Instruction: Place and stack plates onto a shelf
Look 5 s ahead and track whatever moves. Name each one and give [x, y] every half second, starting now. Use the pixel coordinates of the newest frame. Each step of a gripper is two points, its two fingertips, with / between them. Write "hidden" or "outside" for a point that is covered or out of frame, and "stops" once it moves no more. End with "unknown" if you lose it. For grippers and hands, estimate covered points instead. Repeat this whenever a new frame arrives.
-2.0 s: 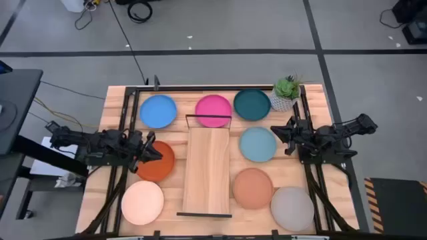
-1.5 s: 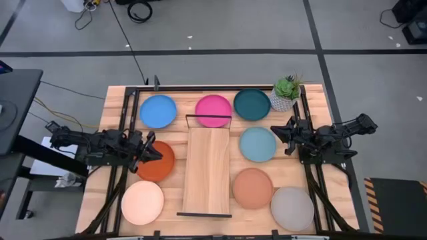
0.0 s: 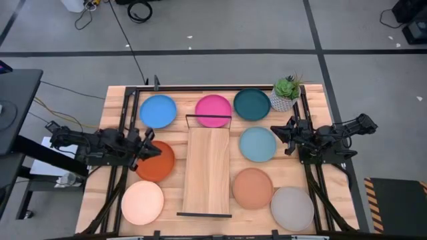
dark teal plate: [252, 105] [252, 105] [252, 105] [252, 105] [252, 105] [252, 104] [251, 107] [247, 128] [242, 148] [232, 150] [219, 147]
robot's left gripper: [162, 152]/[161, 153] [162, 148]/[161, 149] [159, 121]/[159, 123] [161, 122]/[161, 124] [169, 127]/[169, 129] [170, 128]/[170, 130] [170, 129]/[170, 130] [170, 130]/[170, 131] [169, 131]/[169, 132] [168, 130]/[168, 132] [168, 134]/[169, 135]
robot's right gripper: [270, 128]/[270, 127] [275, 121]/[275, 120] [269, 115]/[270, 114] [259, 120]/[261, 119] [247, 121]/[250, 115] [249, 121]/[251, 117] [249, 120]/[249, 120] [251, 135]/[251, 135] [252, 167]/[252, 166] [228, 167]/[227, 167] [216, 165]/[216, 164]

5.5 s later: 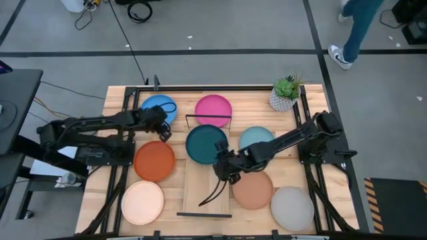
bright blue plate: [158, 111] [157, 110] [162, 99] [183, 102] [202, 139] [206, 144] stops
red-orange plate: [154, 161] [154, 161] [154, 161] [154, 161] [154, 161] [154, 161] [154, 161] [154, 161] [154, 161] [156, 160] [170, 154]
robot's left gripper: [164, 123]/[168, 127] [163, 121]/[166, 125] [165, 118]/[165, 118] [186, 118]/[186, 118] [188, 162]/[188, 162] [194, 161]/[193, 161] [195, 154]/[192, 162] [168, 163]/[169, 170] [166, 172]/[168, 179] [164, 175]/[164, 177] [166, 171]/[166, 171]
robot's right gripper: [217, 163]/[216, 159] [222, 167]/[221, 163] [226, 167]/[224, 163] [236, 160]/[236, 155] [253, 156]/[254, 152] [253, 155]/[254, 151] [249, 156]/[251, 152] [244, 156]/[246, 151] [240, 156]/[241, 151] stops

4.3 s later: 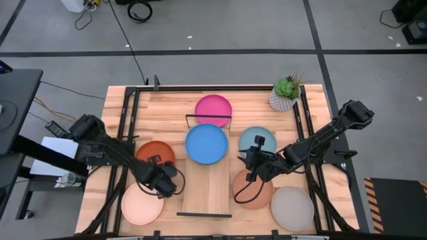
red-orange plate: [154, 161] [159, 158] [188, 149] [205, 143] stops
pale pink plate: [142, 203] [142, 203] [142, 203] [142, 203] [142, 203] [142, 203] [142, 203] [142, 202] [147, 181] [178, 153] [201, 141]
robot's left gripper: [164, 173]/[166, 180] [162, 175]/[162, 175] [187, 166]/[187, 166] [194, 157]/[193, 160] [172, 172]/[170, 180] [157, 202]/[158, 207] [156, 217]/[158, 222] [155, 213]/[157, 217] [155, 201]/[155, 201] [172, 171]/[172, 171] [189, 156]/[189, 156]
robot's right gripper: [238, 156]/[239, 151] [237, 157]/[238, 152] [236, 157]/[237, 152] [236, 158]/[237, 154] [235, 159]/[236, 154] [235, 159]/[236, 154] [233, 147]/[234, 142] [225, 143]/[226, 138] [225, 142]/[226, 137] [224, 149]/[225, 144] [230, 163]/[231, 158]

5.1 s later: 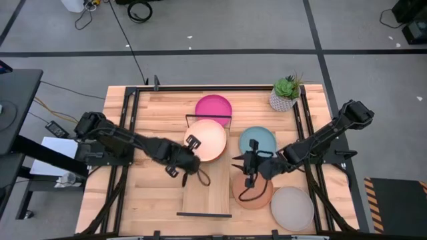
robot's left gripper: [192, 155]/[191, 155] [193, 153]/[190, 160] [187, 154]/[185, 160] [187, 149]/[186, 155] [188, 135]/[187, 141] [191, 138]/[190, 144] [193, 140]/[191, 145] [185, 136]/[184, 141] [189, 140]/[188, 145] [191, 141]/[189, 146] [194, 141]/[192, 146]
robot's right gripper: [232, 165]/[233, 160] [240, 164]/[241, 159] [245, 160]/[246, 156] [240, 155]/[241, 151] [225, 145]/[226, 141] [224, 142]/[225, 138] [224, 144]/[225, 140] [224, 146]/[225, 142] [224, 145]/[225, 141] [221, 146]/[221, 142] [215, 148]/[215, 144]

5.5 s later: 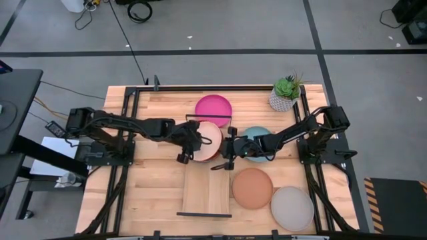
pale pink plate: [202, 141] [202, 140] [202, 140] [201, 146] [201, 160] [200, 174] [203, 183] [206, 185] stops
robot's left gripper: [202, 143]/[200, 149] [204, 150]/[202, 163] [205, 149]/[207, 160] [205, 152]/[206, 157] [201, 158]/[201, 159] [189, 189]/[188, 190] [190, 198]/[189, 199] [197, 199]/[192, 204] [183, 175]/[180, 180] [178, 140]/[178, 145] [185, 138]/[186, 142]
robot's right gripper: [214, 149]/[215, 144] [214, 147]/[215, 142] [213, 147]/[214, 142] [213, 147]/[214, 142] [219, 150]/[220, 145] [237, 163]/[237, 158] [237, 163]/[238, 158] [237, 163]/[238, 158] [237, 161]/[237, 157] [236, 159]/[236, 154] [235, 158]/[236, 154]

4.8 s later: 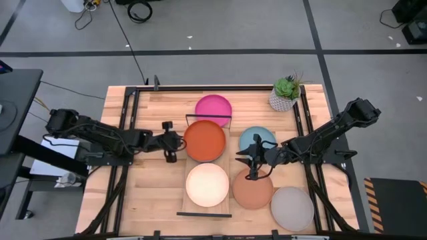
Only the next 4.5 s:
light grey-blue plate: [258, 144] [258, 144] [255, 144] [251, 144] [242, 151] [224, 169] [212, 182] [210, 183] stops
robot's left gripper: [183, 138]/[184, 142] [185, 138]/[185, 143] [187, 135]/[187, 140] [185, 142]/[185, 147] [187, 160]/[186, 166] [184, 160]/[183, 165] [183, 159]/[182, 165] [182, 160]/[181, 165] [182, 171]/[181, 176] [188, 180]/[187, 185]
robot's right gripper: [235, 158]/[236, 154] [239, 158]/[240, 153] [246, 162]/[247, 158] [248, 158]/[248, 158] [243, 167]/[243, 167] [232, 191]/[232, 191] [226, 199]/[225, 198] [231, 199]/[228, 193] [242, 195]/[240, 189] [242, 193]/[240, 187]

